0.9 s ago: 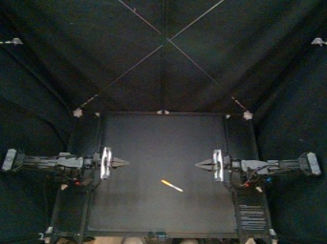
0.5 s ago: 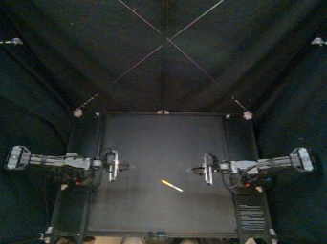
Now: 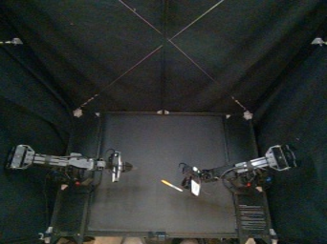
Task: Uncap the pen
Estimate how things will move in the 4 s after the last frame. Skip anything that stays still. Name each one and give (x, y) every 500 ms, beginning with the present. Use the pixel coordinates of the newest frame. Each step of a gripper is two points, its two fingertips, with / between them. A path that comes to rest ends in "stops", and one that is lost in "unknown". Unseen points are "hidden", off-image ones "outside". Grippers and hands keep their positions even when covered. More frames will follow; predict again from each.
white pen with orange cap: (172, 185) (172, 185) (172, 185) (172, 185) (171, 186) (169, 183) (163, 177) (157, 171) (153, 168)
left gripper: (137, 168)/(137, 169) (137, 168)/(137, 169) (137, 168)/(137, 169) (136, 167)/(136, 168) (136, 167)/(136, 168) (137, 166)/(137, 168) (139, 163)/(140, 170) (141, 160)/(142, 171) (142, 159)/(143, 172)
right gripper: (181, 183)/(182, 187) (177, 182)/(179, 189) (174, 182)/(176, 191) (174, 184)/(175, 189) (174, 185)/(174, 188) (171, 182)/(171, 185) (165, 176)/(165, 179) (158, 170)/(158, 173) (155, 167)/(155, 169)

